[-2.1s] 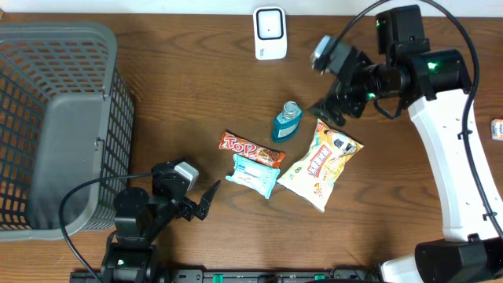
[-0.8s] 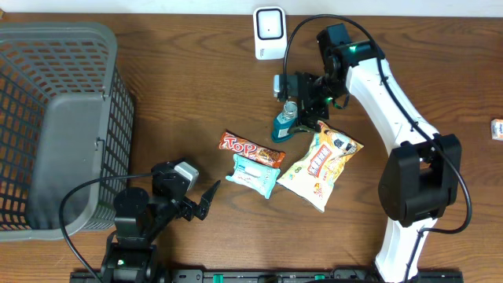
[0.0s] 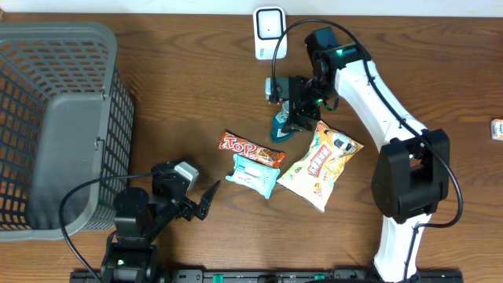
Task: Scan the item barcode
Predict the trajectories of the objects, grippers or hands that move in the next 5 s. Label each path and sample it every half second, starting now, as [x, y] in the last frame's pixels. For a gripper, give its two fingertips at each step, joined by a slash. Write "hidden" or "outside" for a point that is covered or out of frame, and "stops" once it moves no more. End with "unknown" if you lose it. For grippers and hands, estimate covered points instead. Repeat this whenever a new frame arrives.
blue mouthwash bottle: [284, 123] [277, 123] [274, 125] [273, 127] [273, 127] [273, 127] [273, 127] [273, 128] [273, 130] [272, 127] [276, 119]
robot's right gripper: [283, 131]/[284, 101] [282, 125]/[283, 114] [275, 134]/[281, 107] [275, 138]/[281, 107] [277, 128]/[286, 94] [268, 135]/[274, 101] [269, 138]/[276, 105] [270, 127]/[273, 116] [268, 129]/[270, 121] [269, 125]/[273, 116] [281, 111]/[285, 105]

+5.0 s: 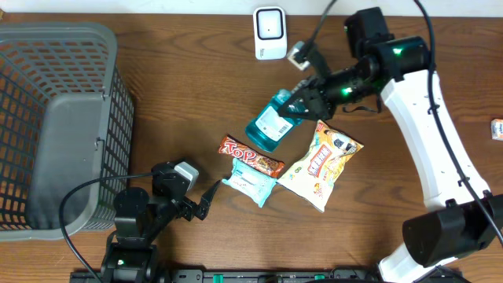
blue mouthwash bottle: [276, 119] [280, 151] [282, 156] [286, 157] [294, 151] [312, 125] [322, 105] hidden hidden hidden [259, 17]
robot's right gripper: [281, 111]/[285, 105] [284, 141]/[286, 138] [285, 146]/[287, 144] [289, 149]/[292, 145] [301, 148]/[304, 140] [316, 117]/[324, 111] [322, 103]/[331, 97] [305, 69]/[315, 63] [290, 34]/[300, 29] [270, 11]/[278, 6] [250, 22]/[254, 16]

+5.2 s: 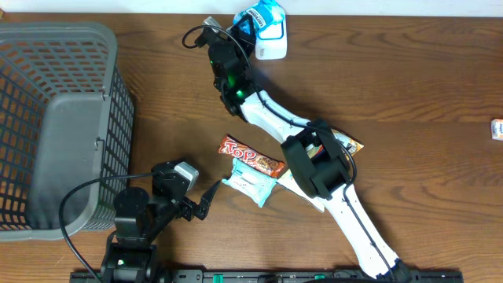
blue mouthwash bottle: [259, 17] [287, 20] [322, 26] [385, 43] [449, 60] hidden hidden hidden [496, 171] [497, 175] [498, 179]
robot's right gripper: [247, 22]/[251, 16] [260, 23]/[264, 18] [318, 21]/[322, 17] [365, 14]/[370, 11] [470, 11]/[483, 8] [475, 99]/[489, 100] outside outside [492, 122]/outside [390, 59]/[434, 68] [300, 135]/[331, 157]

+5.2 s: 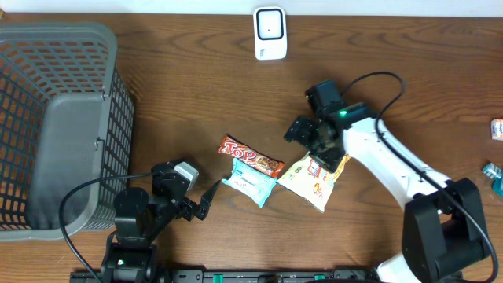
yellow snack bag: [321, 164] [319, 166] [311, 160] [297, 130] [292, 157] [291, 149] [295, 150] [300, 151] [306, 143] [312, 129] [318, 115]
robot's right gripper: [290, 139]/[319, 162] [299, 147]/[322, 164] [304, 153]/[305, 153] [291, 128]/[291, 128] [284, 146]/[284, 146] [283, 136]/[283, 136] [288, 146]/[288, 146] [293, 144]/[293, 144] [294, 144]/[294, 144] [304, 150]/[304, 150] [310, 118]/[310, 118]

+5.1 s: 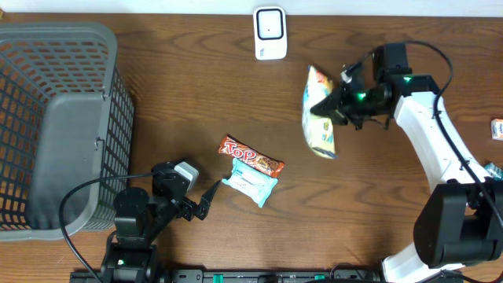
yellow snack bag: [319, 112] [329, 97] [303, 38] [279, 20] [274, 7] [274, 8] [296, 20] [341, 38] [460, 84] [482, 131] [480, 133]
robot's right gripper: [315, 111]/[315, 111] [327, 90]/[327, 90] [300, 27]/[300, 27] [278, 4]/[278, 4] outside outside [263, 7]/[263, 7] [352, 21]/[352, 21] [470, 86]/[470, 86] [486, 105]/outside [413, 46]/[447, 75]

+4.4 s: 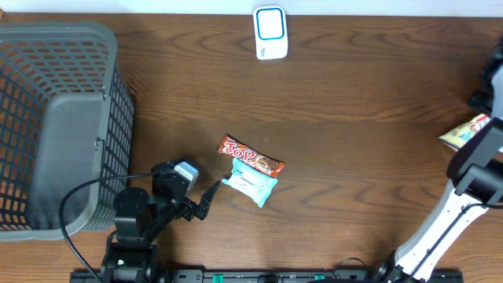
light blue wipes pack: [251, 182] [251, 182] [251, 182] [251, 182] [251, 182] [251, 182] [251, 182] [251, 179] [251, 176] [269, 164] [275, 173]
robot's right gripper: [491, 110]/outside [443, 49]/[474, 79] [302, 100]/[342, 108] [285, 142]/[329, 138] [279, 159]/[321, 145] [261, 183]/[291, 163] [248, 207]/[268, 178] [254, 198]/[264, 181] [263, 184]/[263, 184] [289, 159]/[289, 159] [283, 167]/[283, 167]

